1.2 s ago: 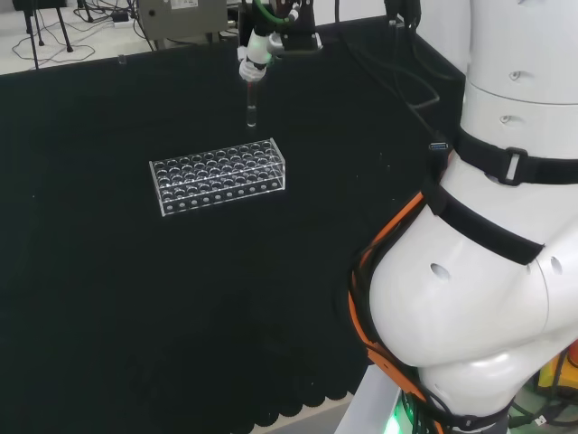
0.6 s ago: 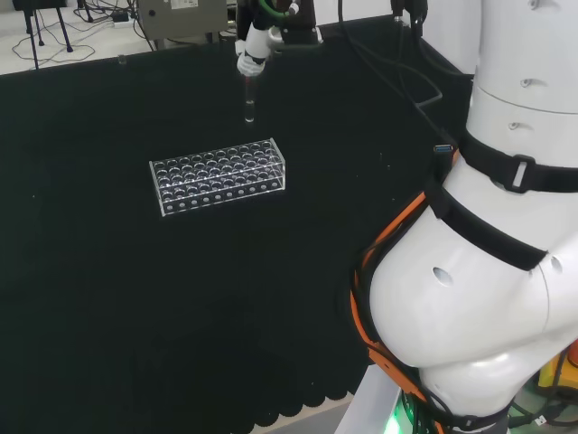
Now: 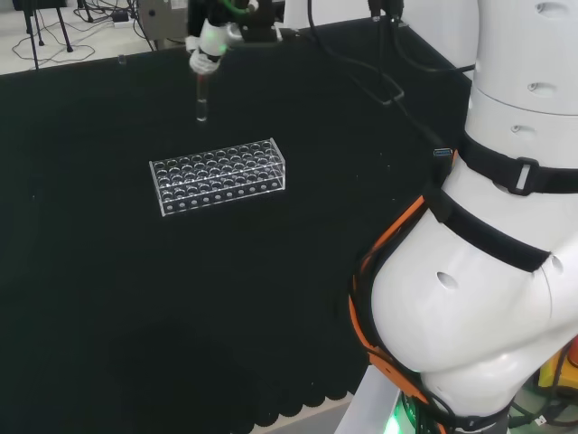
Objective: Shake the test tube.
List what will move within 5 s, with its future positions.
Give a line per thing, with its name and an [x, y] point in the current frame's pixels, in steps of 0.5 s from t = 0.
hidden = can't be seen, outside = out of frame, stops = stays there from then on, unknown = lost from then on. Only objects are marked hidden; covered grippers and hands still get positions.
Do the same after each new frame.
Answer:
clear test tube: [202, 91] [219, 93] [266, 86] [312, 79] [250, 86] [198, 87] [234, 94] [253, 93] [273, 93] [270, 92] [253, 93]
robot's hand: [211, 60] [226, 61] [297, 56] [315, 48] [257, 55] [205, 56] [237, 64] [301, 58] [302, 58] [261, 64] [241, 63]

